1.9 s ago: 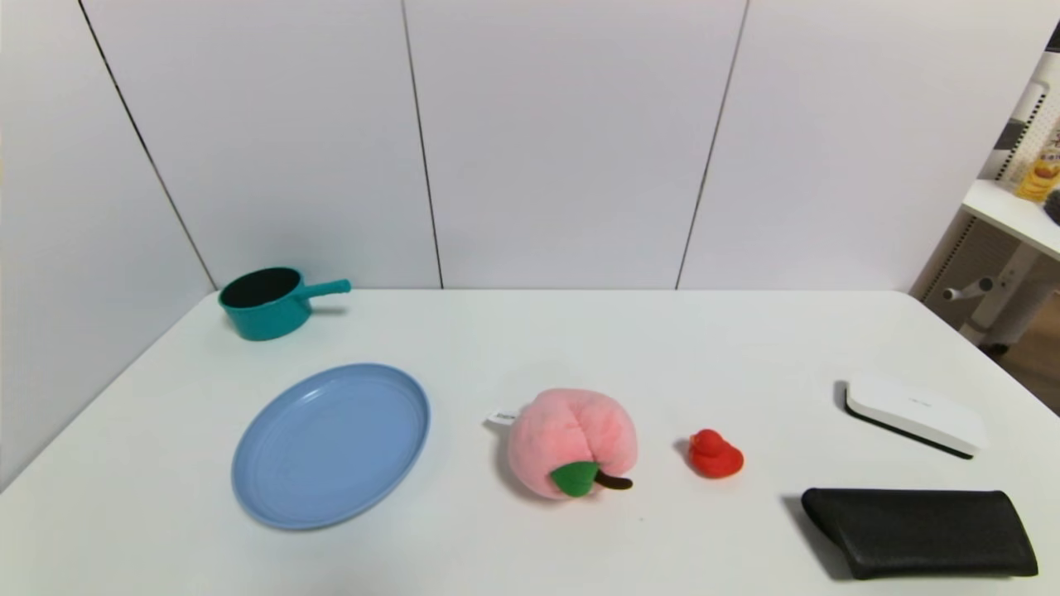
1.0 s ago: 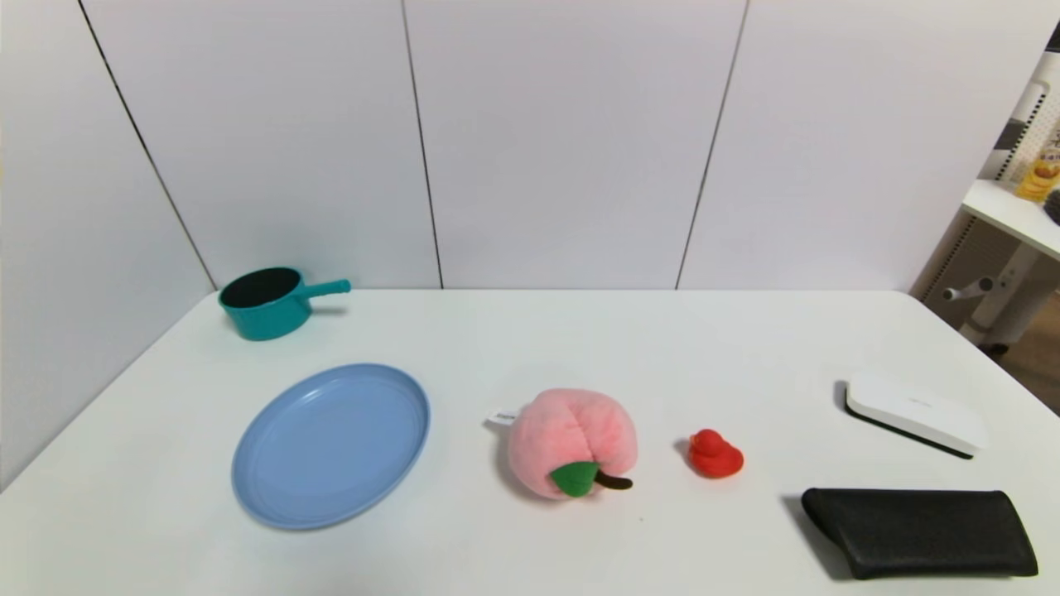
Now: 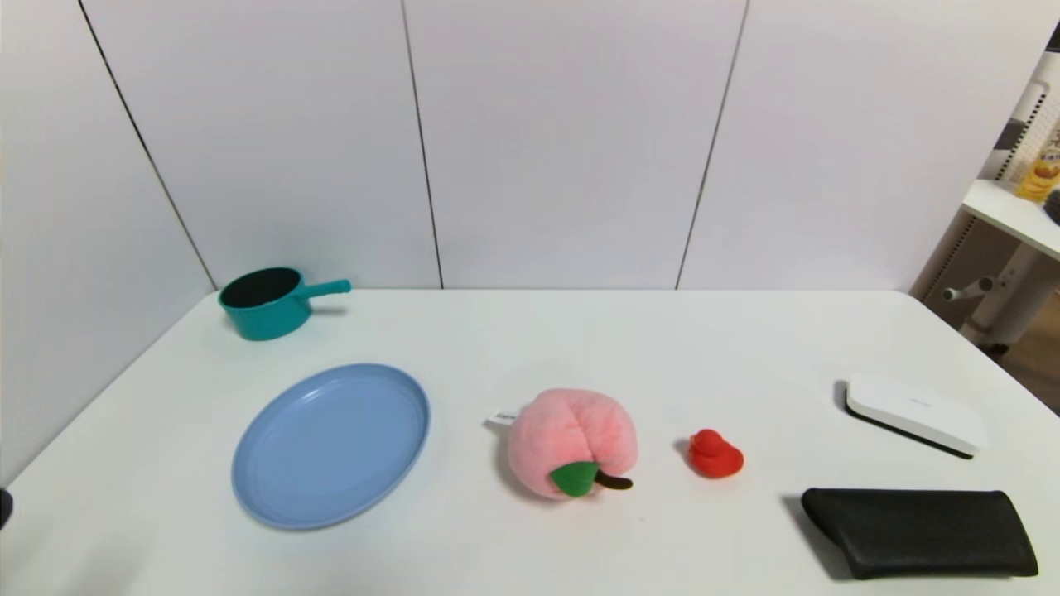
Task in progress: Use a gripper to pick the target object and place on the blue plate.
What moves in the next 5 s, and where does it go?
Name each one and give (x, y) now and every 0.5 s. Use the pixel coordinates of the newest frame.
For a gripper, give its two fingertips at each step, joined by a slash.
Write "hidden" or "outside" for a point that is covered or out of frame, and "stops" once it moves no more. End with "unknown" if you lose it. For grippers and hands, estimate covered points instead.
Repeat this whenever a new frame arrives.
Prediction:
teal toy saucepan: (272, 303) (272, 303) (272, 303) (272, 303) (272, 303) (272, 303) (272, 303) (273, 303) (273, 293) (271, 274) (263, 222)
robot's left gripper: outside outside/(5, 143) (37, 139)/(151, 142) (142, 216)/(212, 226) (215, 247)/(257, 272) (258, 274)/(291, 303) (278, 281)/(308, 310) (278, 290)/(309, 319) (289, 304)/(302, 316) (293, 303)/(295, 305) (282, 251)/(285, 254)

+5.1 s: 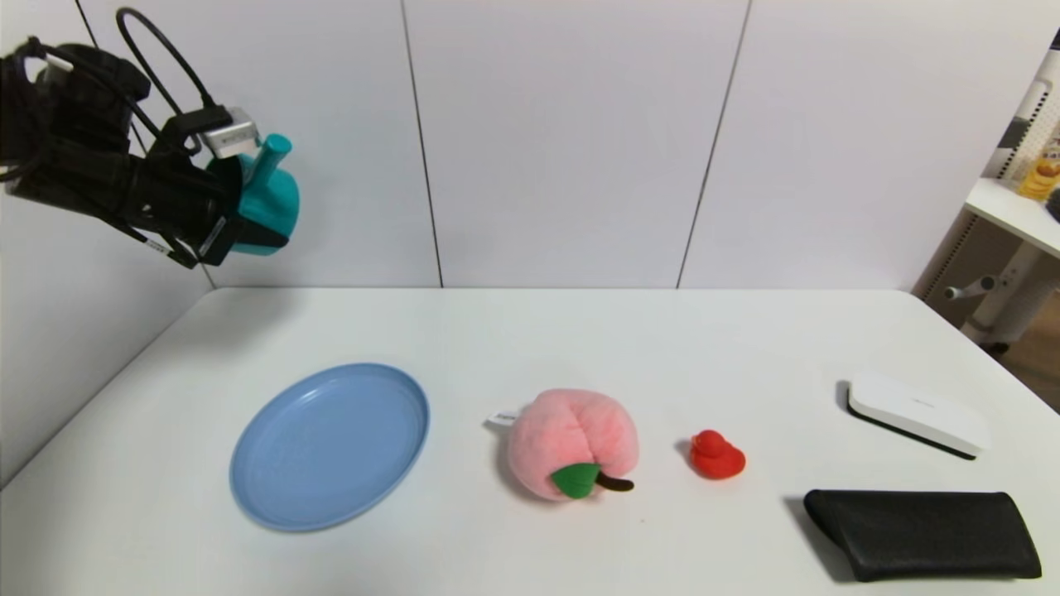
teal toy saucepan: (260, 204) (314, 242) (332, 327) (336, 359) (337, 384) (338, 407) stops
robot's left gripper: (286, 236)/(289, 239) (326, 294)/(327, 299) (334, 368)/(335, 374) (333, 420)/(334, 426) (322, 428)/(325, 465) (316, 377)/(327, 443) (221, 182)/(294, 240) (10, 189)/(133, 239) outside/(75, 572) outside outside

